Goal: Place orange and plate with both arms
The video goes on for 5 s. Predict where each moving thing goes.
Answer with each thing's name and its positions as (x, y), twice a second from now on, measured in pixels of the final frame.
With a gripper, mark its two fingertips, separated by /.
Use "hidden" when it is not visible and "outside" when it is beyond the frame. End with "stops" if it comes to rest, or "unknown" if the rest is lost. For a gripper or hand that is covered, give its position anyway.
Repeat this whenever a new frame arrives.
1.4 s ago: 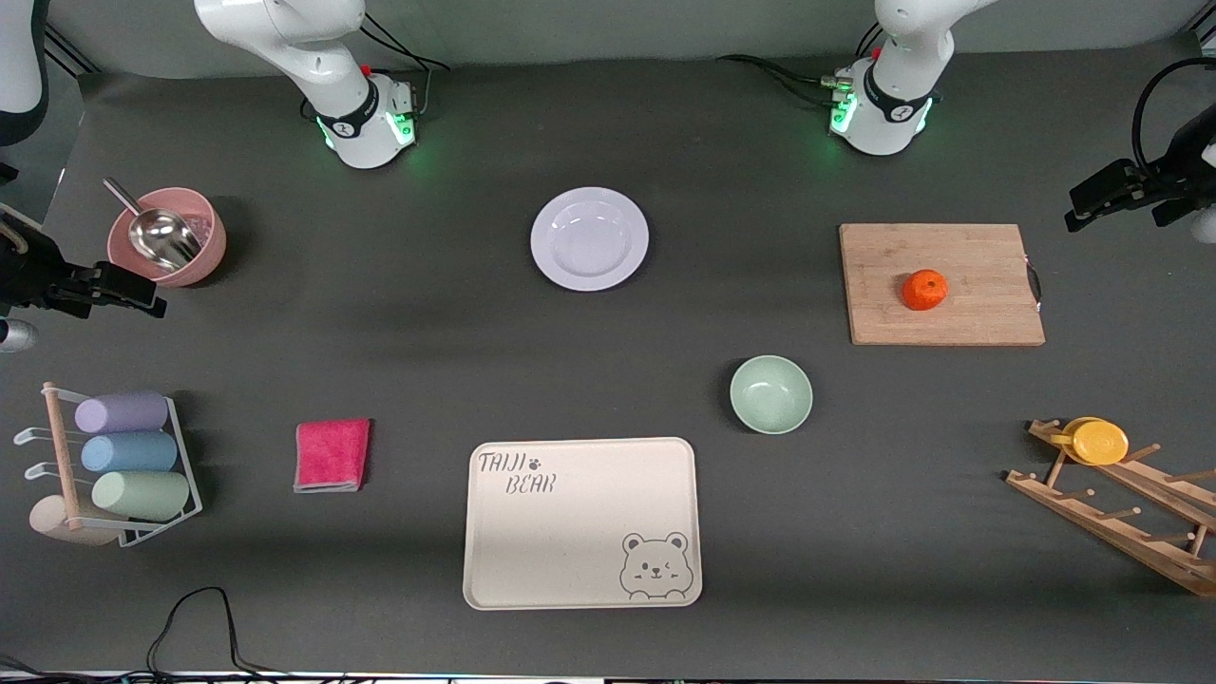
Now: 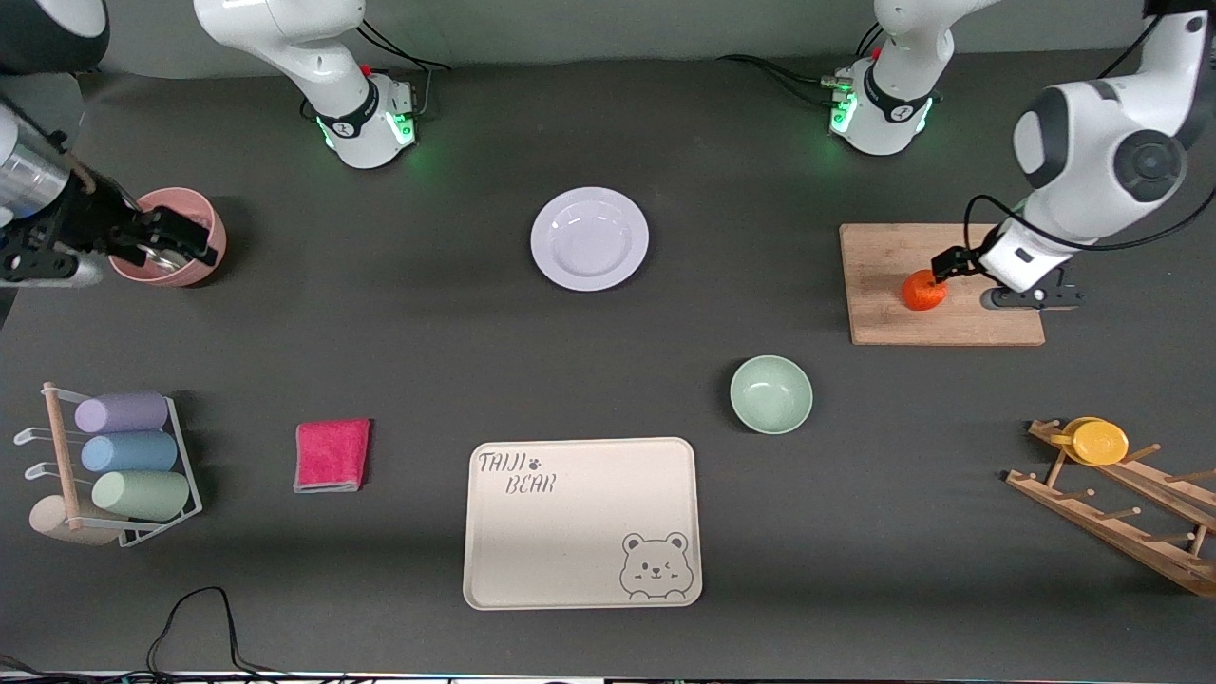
orange: (923, 289) (923, 289) (923, 289) (926, 289) (894, 261) (766, 209) (656, 181) (608, 201) (589, 217) (581, 232) (575, 237)
robot's left gripper: (940, 278)/(996, 277) (909, 283)/(959, 282) (895, 290)/(941, 290) (902, 292)/(937, 292) (888, 262)/(927, 257) (741, 208)/(780, 199) (624, 173)/(660, 166) (583, 203)/(617, 194) (566, 226)/(598, 216) (559, 235)/(598, 222) (563, 242)/(607, 227)
robot's right gripper: (146, 262)/(211, 262) (228, 214)/(286, 210) (288, 206)/(329, 195) (340, 223)/(356, 204) (394, 242)/(397, 220) (425, 259)/(425, 240) (440, 262)/(441, 244) (445, 260)/(446, 247) stops

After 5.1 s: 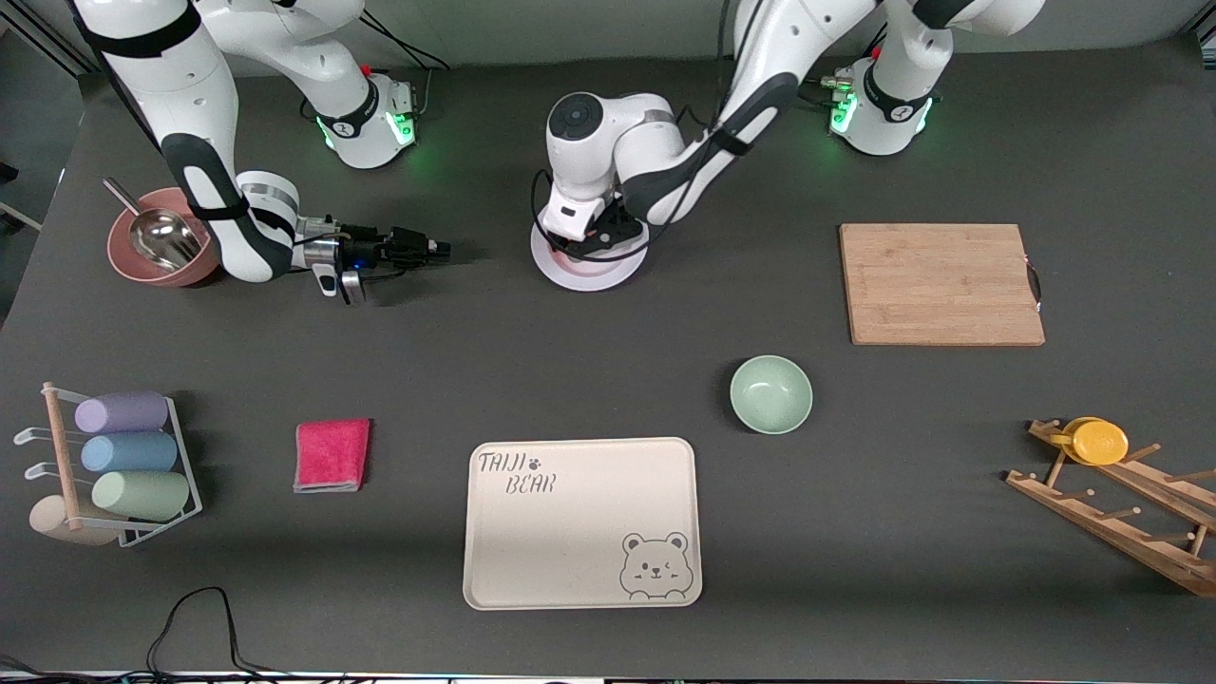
orange: (574, 237) (574, 237) (574, 237) (575, 237) (577, 236) (578, 235) (579, 234) (580, 238) (570, 236) (548, 229) (522, 286)
pale lavender plate: (589, 237) (589, 237) (589, 237) (591, 237) (593, 237) (593, 237) (594, 236) (596, 241) (587, 239) (568, 233) (542, 292)
robot's left gripper: (569, 250)/(614, 233) (657, 275)/(711, 255) (841, 299)/(904, 282) (1063, 289)/(1137, 277) (1147, 275)/outside (1173, 254)/outside (1127, 262)/(1214, 253) (1112, 272)/(1196, 264) (1100, 269)/(1181, 262) (1083, 263)/(1161, 257) (1078, 249)/(1156, 242)
robot's right gripper: (450, 255)/(450, 248) (478, 254)/(480, 247) (511, 252)/(514, 244) (525, 256)/(528, 248) (544, 249)/(547, 241) (544, 248)/(547, 241) (545, 244)/(546, 243) (546, 243)/(547, 243) (542, 250)/(542, 250) (502, 238)/(502, 237) (476, 289)/(476, 288)

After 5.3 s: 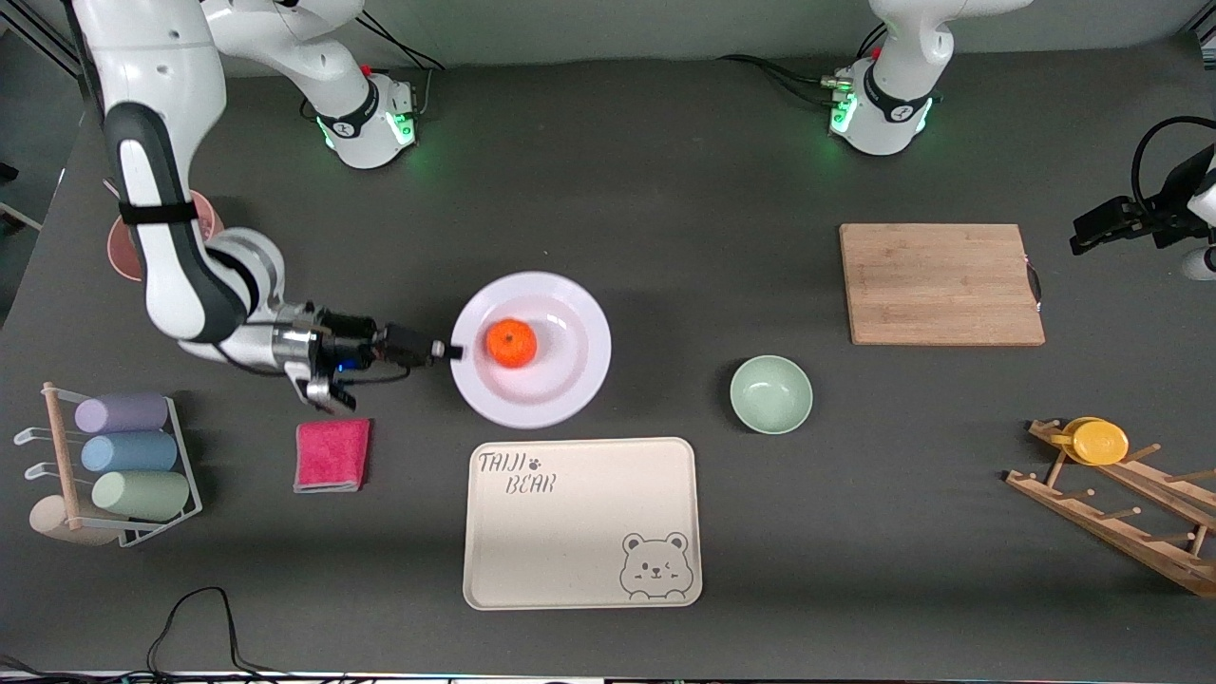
orange: (509, 342) (519, 460) (543, 496) (557, 512) stops
pale lavender plate: (530, 350) (540, 468) (562, 504) (576, 520) stops
robot's right gripper: (465, 357)/(465, 356) (473, 472)/(473, 471) (502, 521)/(502, 521) (513, 515)/(513, 515) (520, 525)/(520, 525) (520, 523)/(520, 523) (521, 522)/(521, 522) (523, 522)/(524, 521) (516, 523)/(518, 520) (503, 519)/(507, 519) (461, 513)/(470, 515)

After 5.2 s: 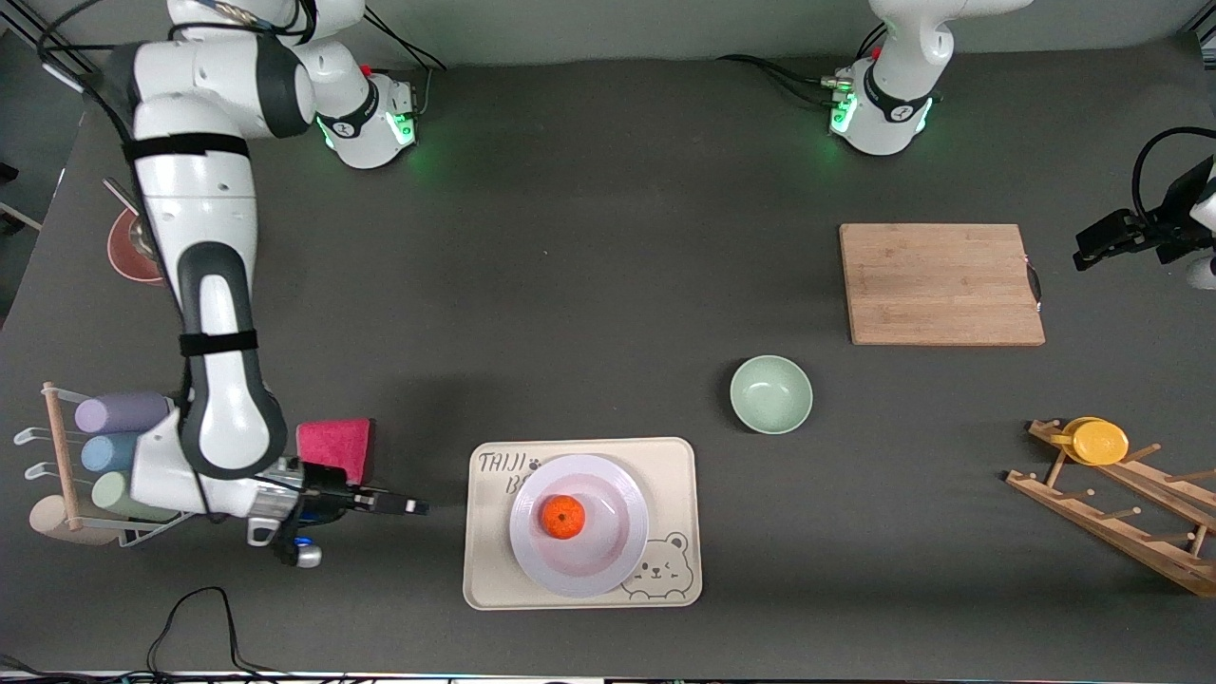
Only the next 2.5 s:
robot's right gripper: (418, 506)/(431, 509) (306, 469)/(343, 468) (185, 381)/(240, 376) (104, 307)/(171, 302) (88, 299)/(159, 296) (86, 298)/(157, 295)

